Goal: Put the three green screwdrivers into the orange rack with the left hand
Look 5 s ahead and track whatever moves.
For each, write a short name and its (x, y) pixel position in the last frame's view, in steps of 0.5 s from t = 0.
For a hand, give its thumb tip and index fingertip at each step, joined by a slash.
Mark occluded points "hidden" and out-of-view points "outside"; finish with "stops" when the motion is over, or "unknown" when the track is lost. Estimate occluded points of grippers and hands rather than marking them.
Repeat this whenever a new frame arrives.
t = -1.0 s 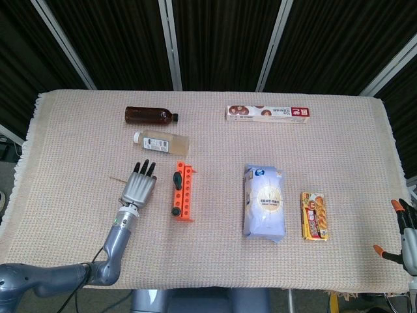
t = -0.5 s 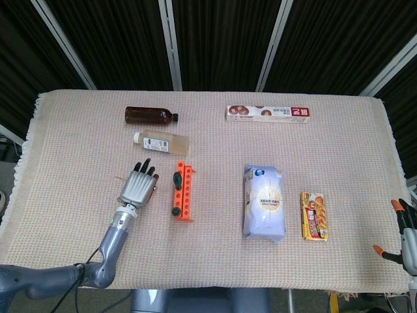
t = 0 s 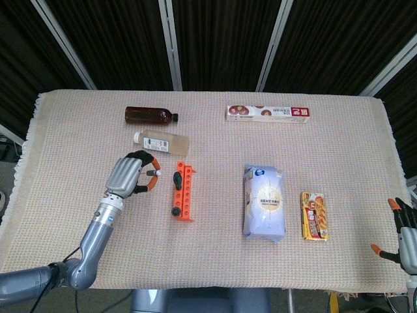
slim screwdriver with silver cap: (145, 173) (155, 156) (166, 150) (171, 151) (171, 151) (173, 154) (175, 159) (177, 160) stops
left robot hand: (156, 176)/(159, 169) (154, 155)/(157, 146) (161, 147)/(164, 139) (167, 148)/(171, 140) (168, 148)/(171, 140) (169, 152)/(173, 144) (172, 156)/(176, 149) (174, 157)/(177, 151) (174, 157)/(177, 150) (176, 158)/(179, 152) (177, 160)/(180, 153)

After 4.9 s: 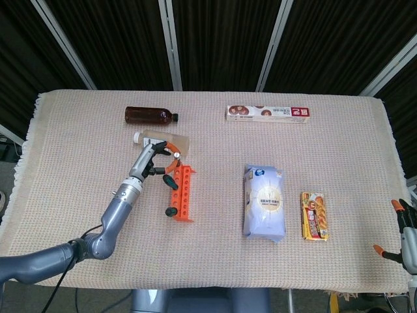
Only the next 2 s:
left robot hand: (177, 160)/(180, 153) (178, 160)/(180, 150) (177, 160)/(177, 137) (167, 155)/(165, 123) (121, 163)/(120, 133)

